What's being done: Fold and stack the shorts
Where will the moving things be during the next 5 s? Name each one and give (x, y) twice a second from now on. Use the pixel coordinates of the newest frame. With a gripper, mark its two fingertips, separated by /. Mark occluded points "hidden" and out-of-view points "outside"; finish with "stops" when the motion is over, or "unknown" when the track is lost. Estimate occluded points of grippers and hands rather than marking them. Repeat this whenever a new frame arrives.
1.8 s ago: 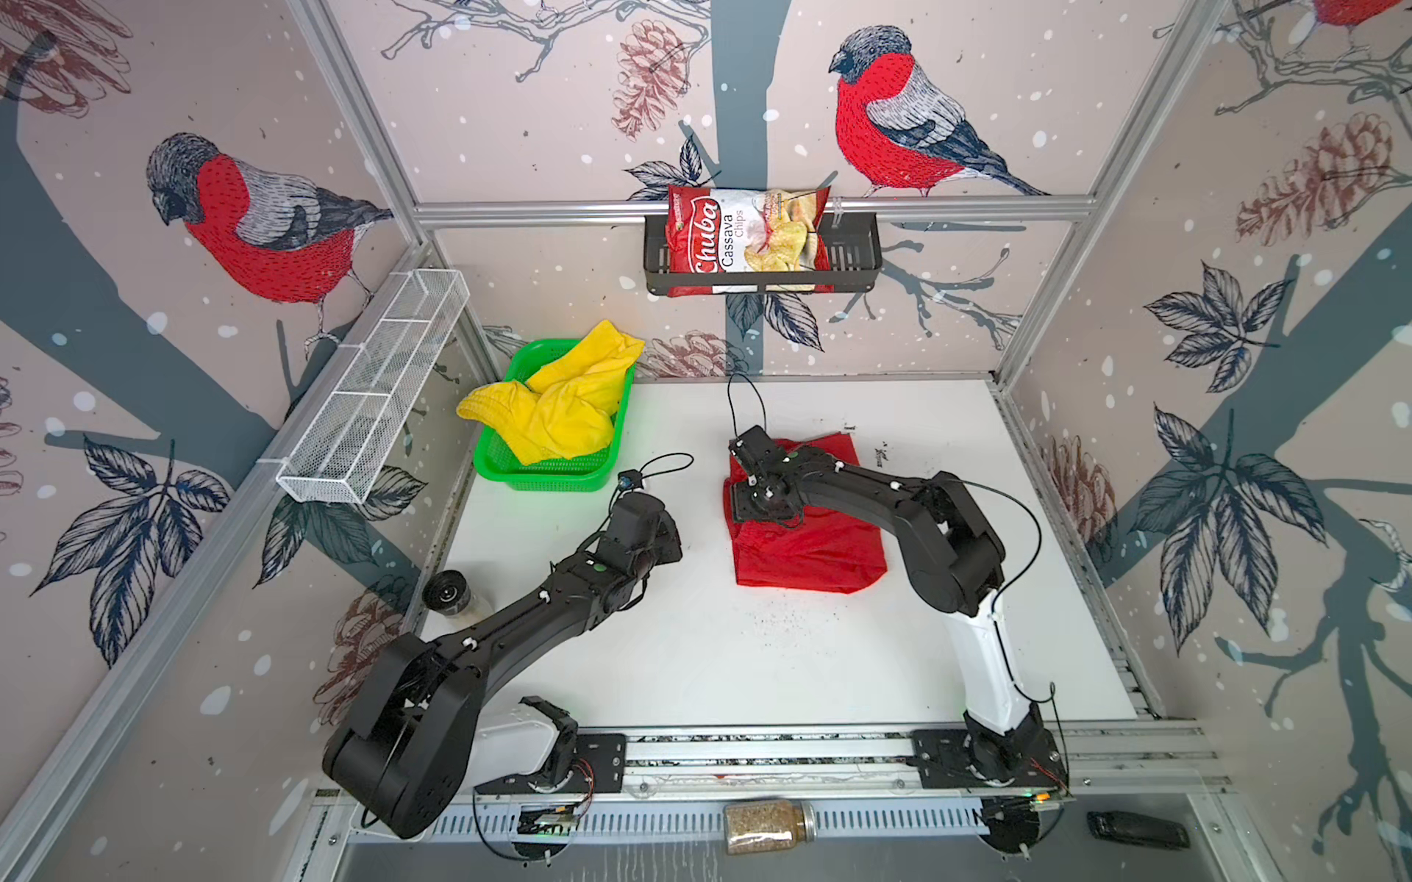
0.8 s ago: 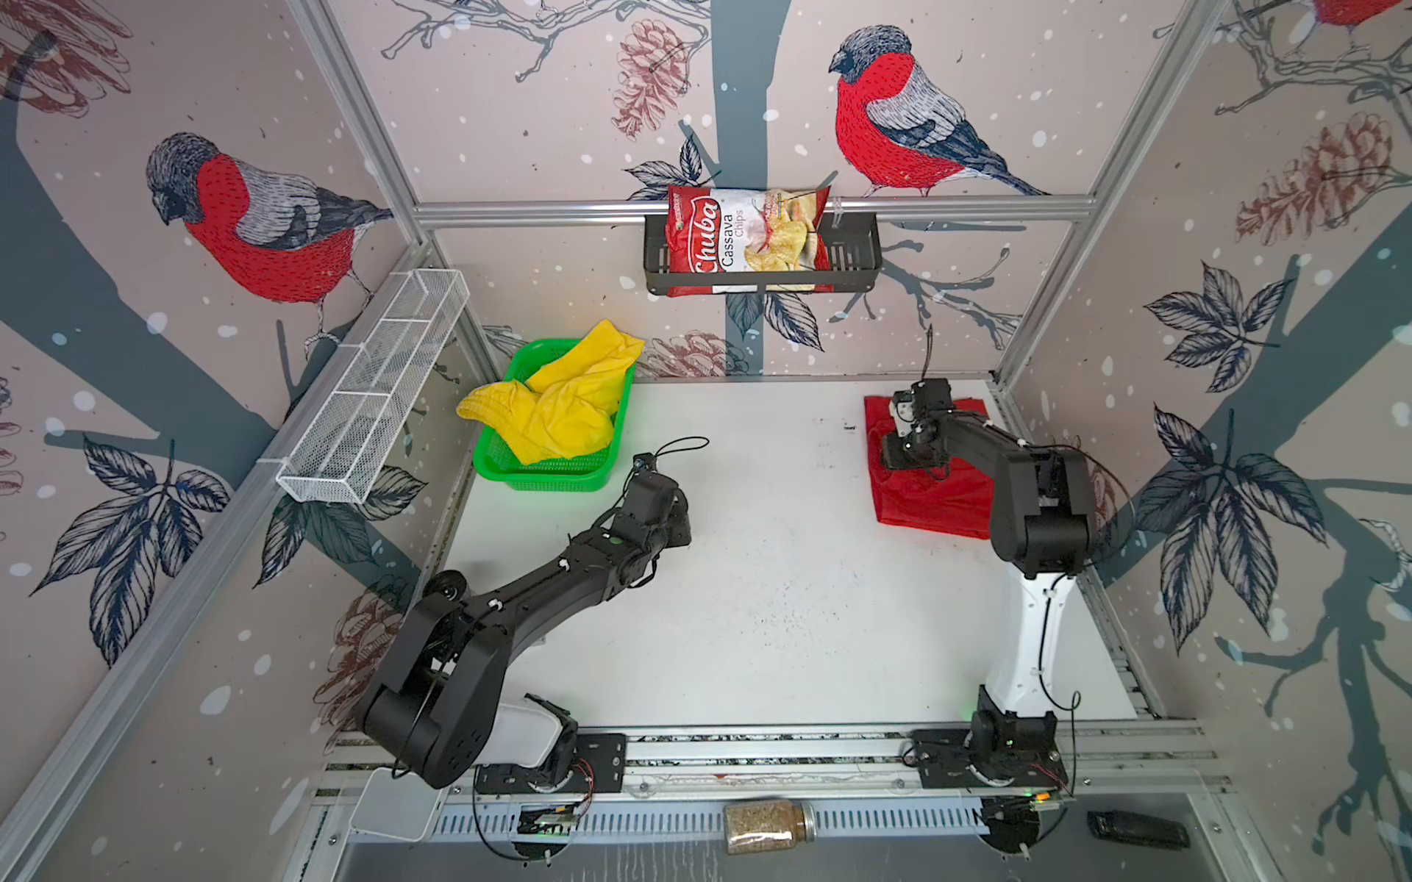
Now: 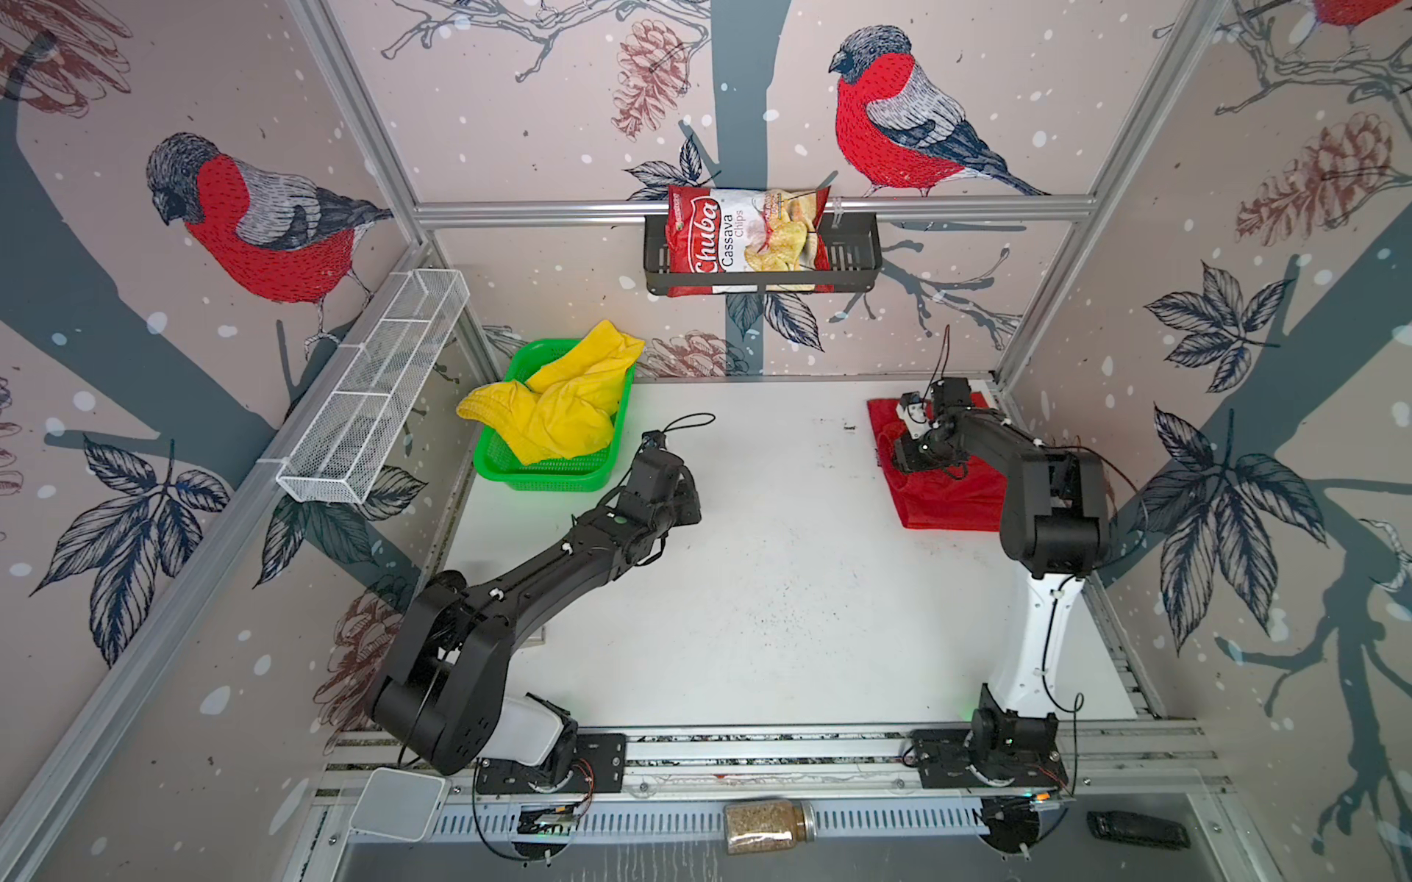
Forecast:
yellow shorts: (556, 399) (556, 399) (556, 399) (556, 399) (556, 399) (556, 399) (560, 395) (633, 410) (706, 426) (750, 553) (744, 553)
robot's left gripper: (676, 492)/(694, 489) (672, 493)/(690, 491) (670, 493)/(688, 491) (632, 441)/(667, 436) (552, 416)/(596, 408) (525, 419)/(569, 407) (549, 405)/(550, 404) (546, 320)/(548, 319) (669, 382)/(671, 383) (705, 476)/(735, 486) (646, 477)/(681, 474)
robot's right gripper: (891, 463)/(912, 459) (883, 449)/(904, 447) (864, 457)/(885, 456) (874, 379)/(907, 378) (801, 468)/(829, 466) (770, 485)/(797, 483) (771, 483)/(798, 481) (779, 431)/(806, 428) (823, 408)/(849, 407) (842, 433)/(873, 433) (734, 484)/(766, 467)

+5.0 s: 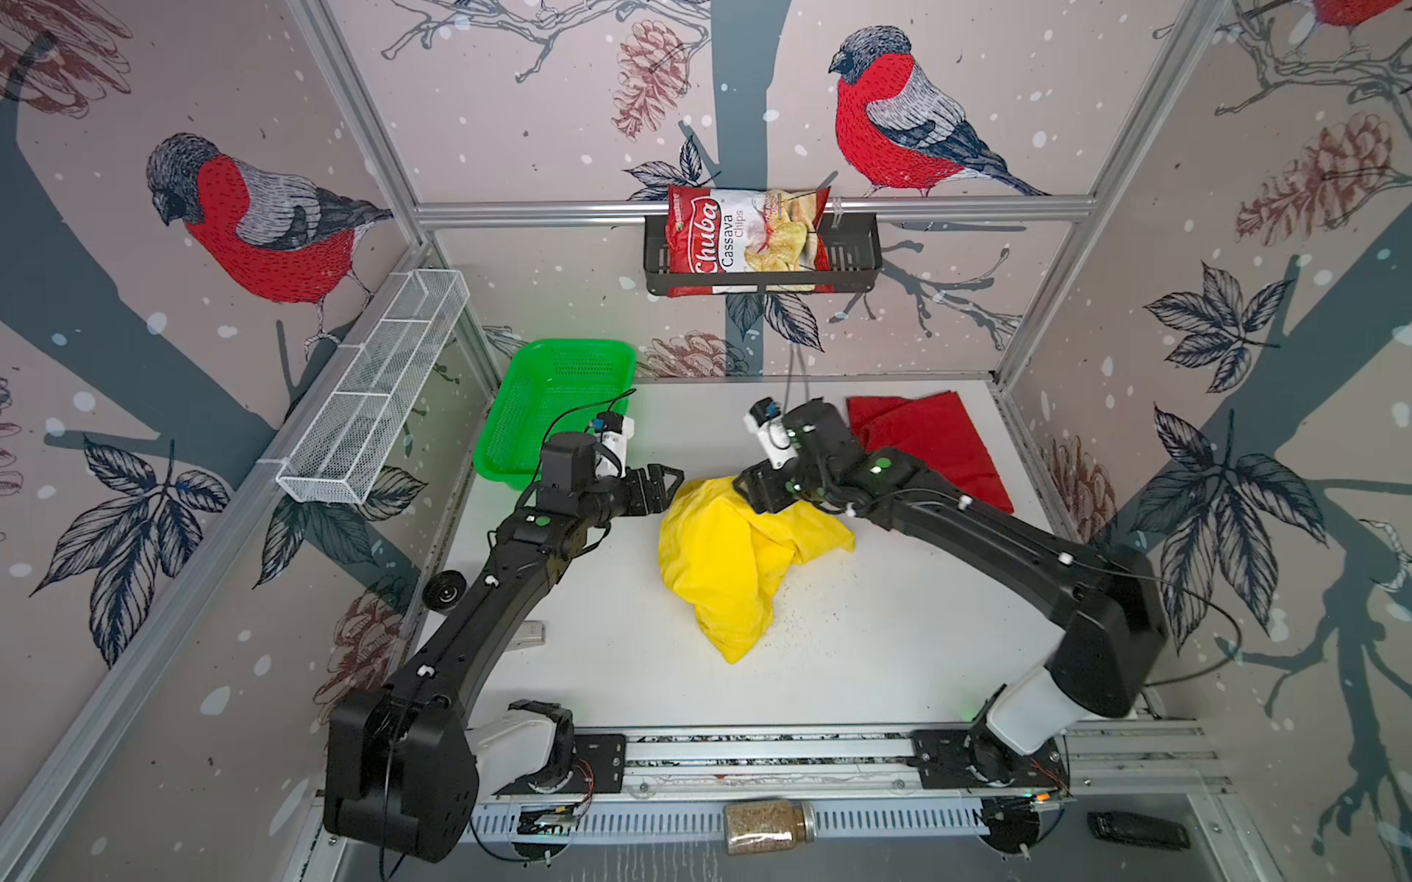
yellow shorts: (744, 553) (744, 556) (745, 472) (734, 487) (746, 551) (744, 550) (739, 547) (726, 538) (781, 494) stops
robot's left gripper: (646, 477)/(681, 474) (643, 521)/(676, 516) (596, 453)/(640, 454) (544, 450)/(596, 443) (568, 501)/(616, 494) (589, 536)/(630, 523) (594, 538)/(634, 525) (593, 515)/(633, 505) (627, 477)/(664, 500) (658, 464)/(687, 504) (675, 454)/(686, 469)
robot's right gripper: (735, 484)/(766, 467) (724, 508)/(729, 506) (748, 395)/(749, 394) (736, 404)/(737, 404) (743, 470)/(772, 453) (694, 573)/(721, 540) (687, 561)/(716, 521) (702, 488)/(707, 480) (759, 435)/(762, 428) (766, 454)/(767, 446) (764, 459)/(765, 450)

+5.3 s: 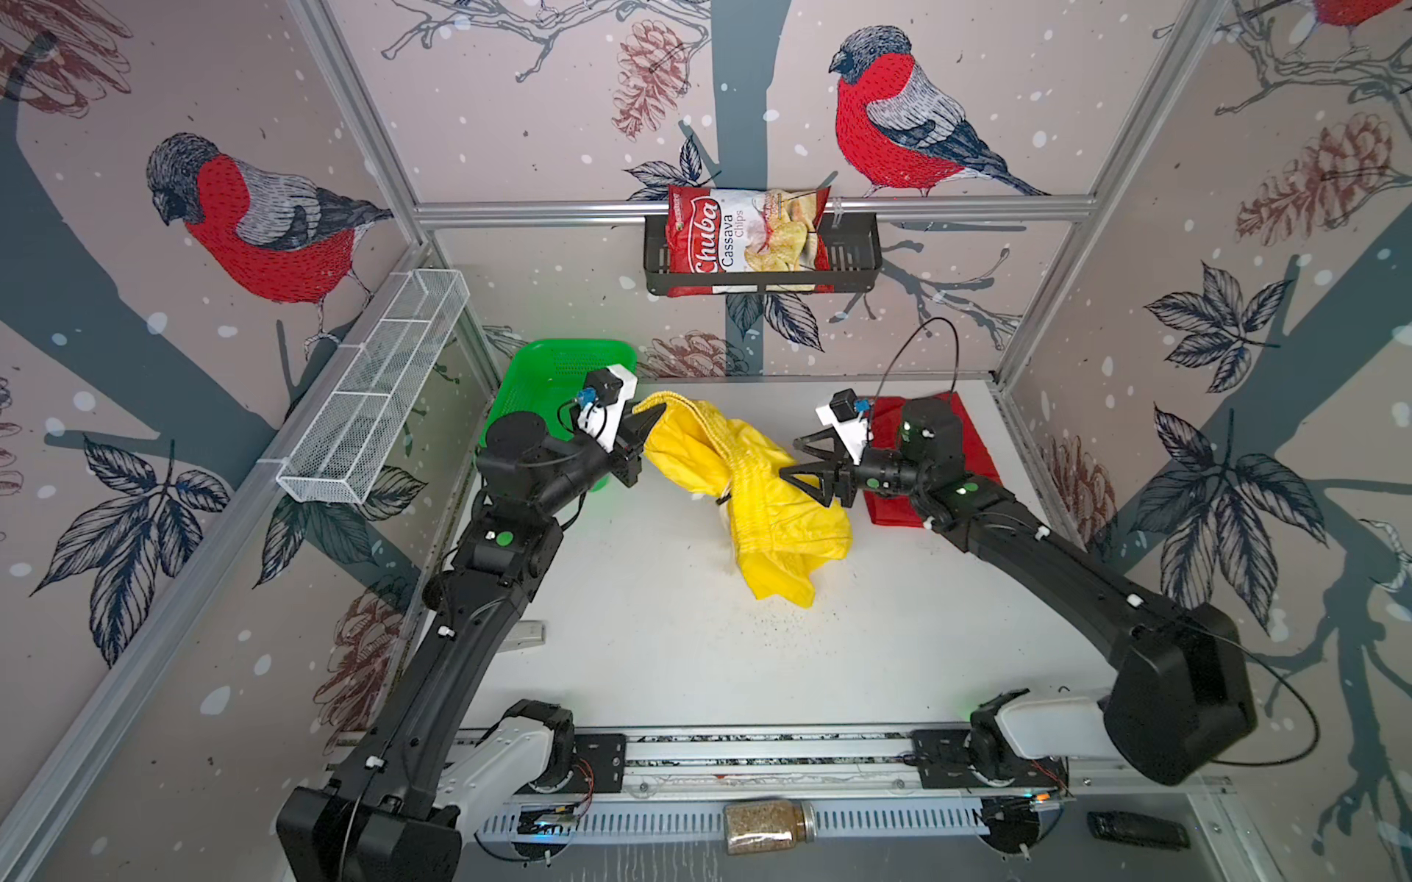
yellow shorts: (757, 496) (708, 485) (704, 476) (708, 476) (712, 476) (695, 478) (682, 472) (702, 483) (739, 470) (778, 453) (781, 440)
robot's left gripper: (660, 401)/(664, 404) (648, 378)/(652, 380) (648, 372)/(652, 374) (647, 374)/(652, 375) (647, 377)/(651, 379) (616, 371)/(621, 372) (560, 324)/(566, 326) (629, 310)/(633, 314) (783, 399)/(785, 402) (772, 354)/(774, 356) (638, 284)/(644, 288)
robot's right gripper: (780, 471)/(794, 444) (748, 501)/(782, 471) (682, 538)/(727, 508) (675, 552)/(715, 515) (672, 528)/(701, 500) (734, 465)/(737, 462) (790, 433)/(793, 429) (803, 462)/(805, 461) (870, 516)/(872, 518) (884, 478)/(887, 479) (912, 363)/(915, 360)

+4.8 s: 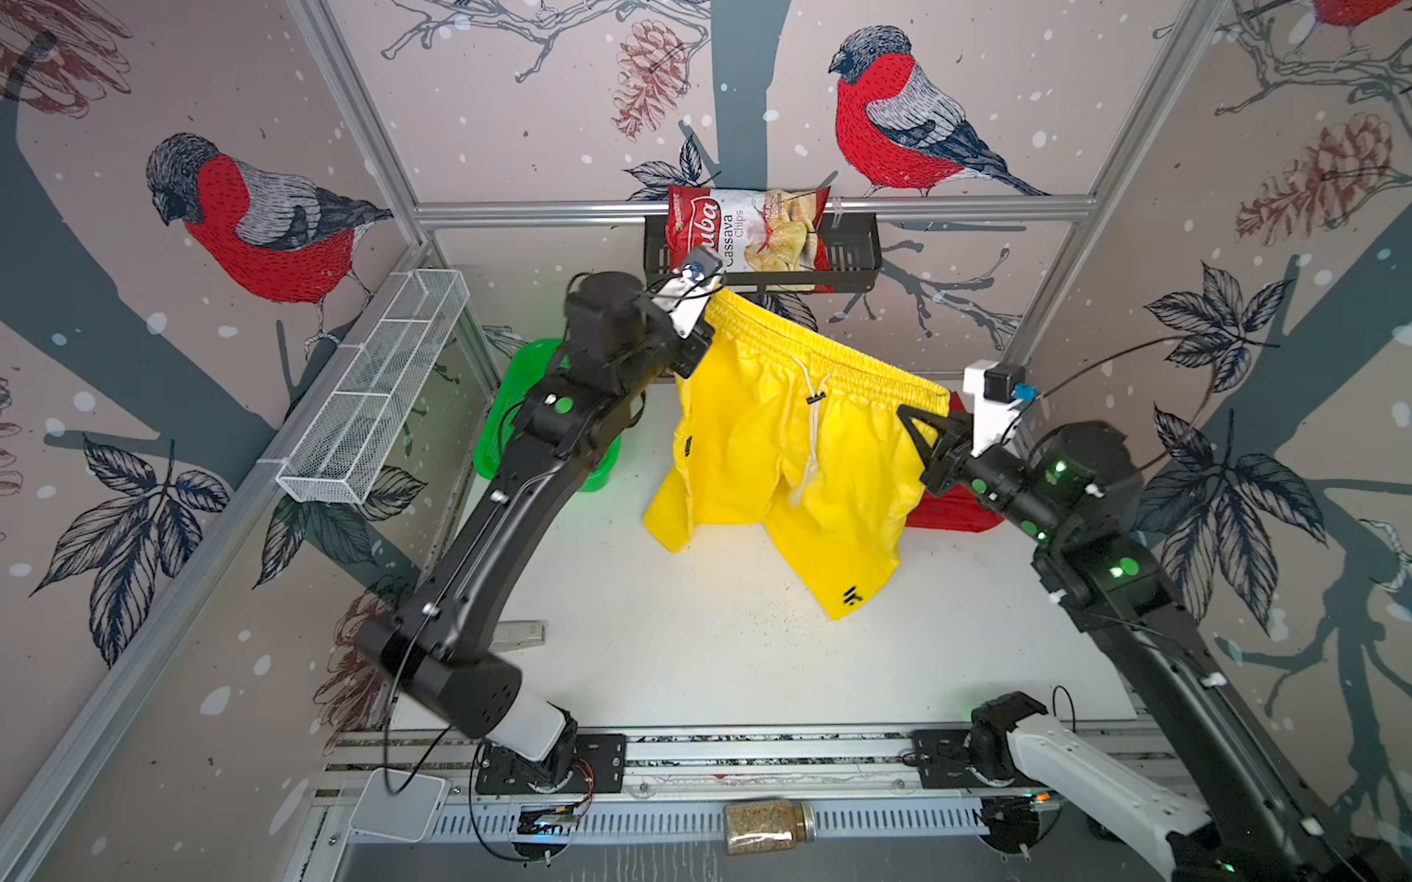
yellow shorts: (799, 443) (761, 437) (749, 460) (754, 501) (759, 540) (745, 550) (737, 564) stops
robot's left gripper: (699, 294)/(703, 297) (569, 290)/(576, 293) (544, 274)/(550, 278) (704, 323)/(706, 326) (734, 340)/(764, 366) (671, 510)/(701, 516) (646, 550)/(673, 546) (647, 554)/(671, 549) (630, 583)/(650, 577) (644, 518)/(666, 513) (618, 567)/(633, 561)
robot's right gripper: (903, 407)/(906, 405) (913, 349)/(916, 345) (850, 367)/(851, 364) (851, 439)/(852, 440) (880, 485)/(883, 487) (870, 522)/(872, 524) (869, 537)/(887, 558) (884, 512)/(907, 526) (873, 569)/(883, 574) (858, 563)/(878, 575) (838, 561)/(857, 570)

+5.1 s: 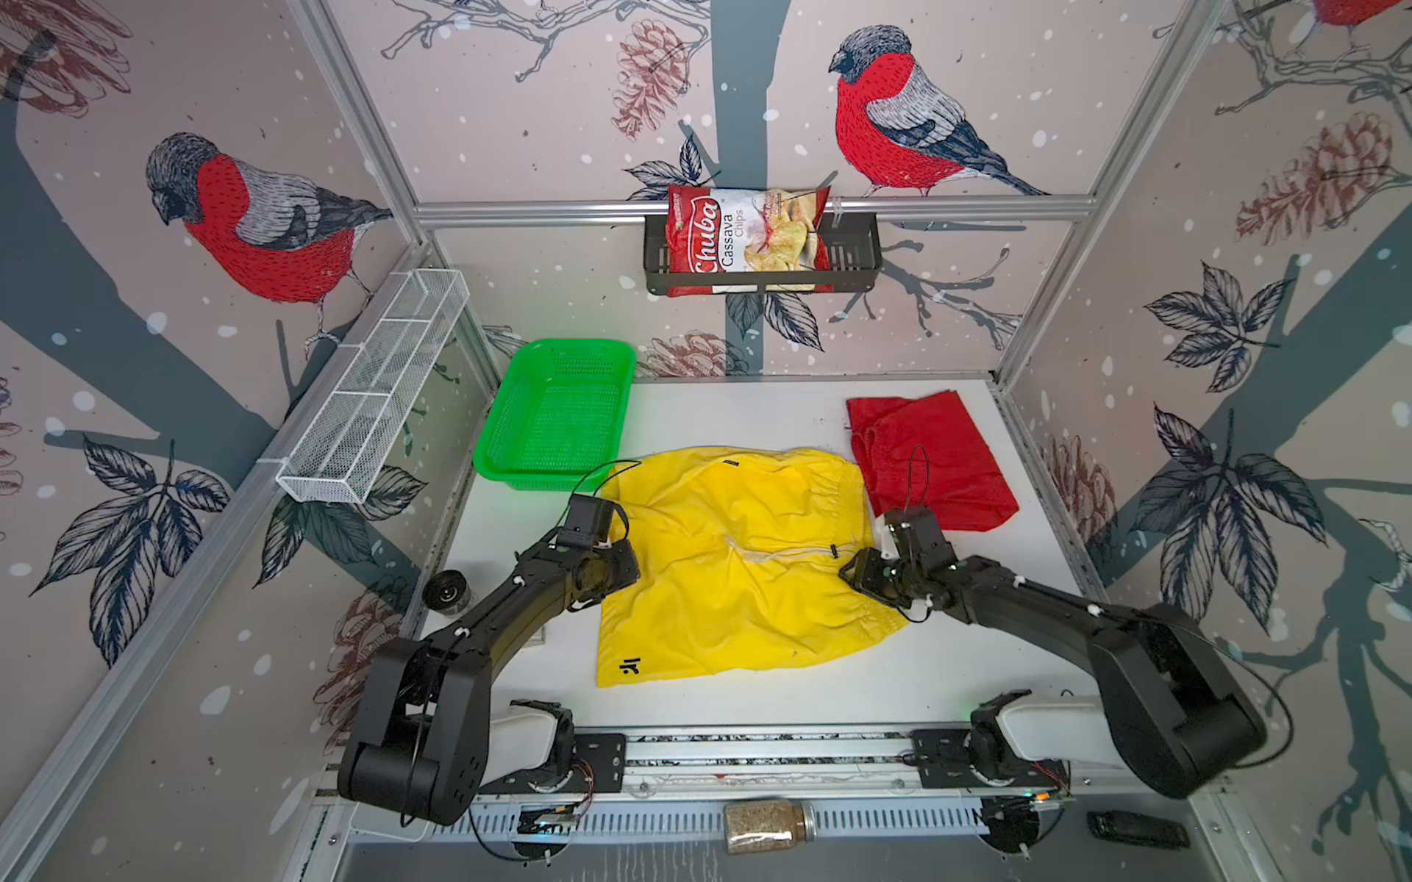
robot's left gripper: (619, 574)/(633, 568) (632, 530)/(650, 523) (637, 521)/(653, 515) (633, 503)/(656, 497) (658, 505)/(687, 511) (677, 485)/(711, 498) (671, 395)/(706, 406) (666, 414)/(700, 424) (675, 510)/(696, 511) (670, 512)/(692, 512) (656, 498)/(676, 495)
robot's right gripper: (841, 576)/(859, 585) (863, 548)/(883, 562) (861, 463)/(879, 474) (875, 456)/(892, 468) (811, 489)/(828, 496) (816, 515)/(832, 524) (839, 510)/(855, 520) (828, 466)/(845, 473) (787, 450)/(802, 457) (792, 417)/(807, 425) (759, 464)/(776, 468)

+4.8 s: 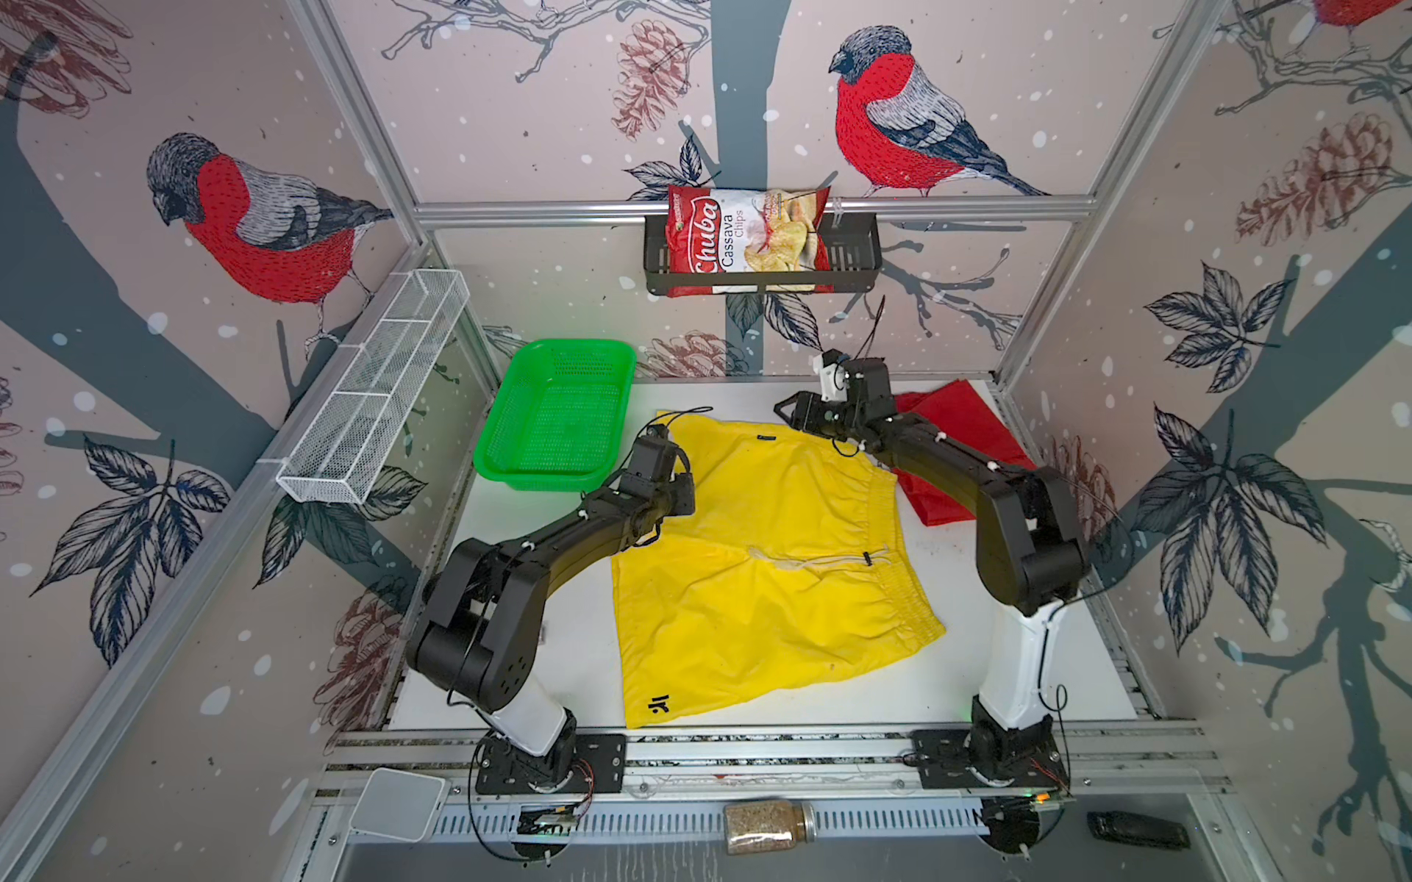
yellow shorts: (766, 564) (766, 564) (763, 529) (763, 529) (765, 522) (763, 521) (765, 522) (767, 526) (768, 527) (759, 524) (750, 519)
robot's left gripper: (667, 488)/(691, 487) (645, 513)/(660, 510) (636, 478)/(659, 473) (637, 552)/(659, 545) (640, 577)/(654, 568) (636, 553)/(655, 543) (647, 629)/(662, 618) (620, 628)/(634, 614) (630, 599)/(648, 585) (628, 614)/(647, 600) (606, 594)/(627, 576)
robot's right gripper: (774, 409)/(791, 414) (771, 483)/(788, 489) (790, 445)/(807, 453) (767, 515)/(785, 517) (806, 554)/(824, 562) (833, 536)/(852, 546) (873, 580)/(890, 599) (884, 581)/(904, 603) (924, 573)/(951, 600) (913, 588)/(918, 593) (899, 598)/(902, 601)

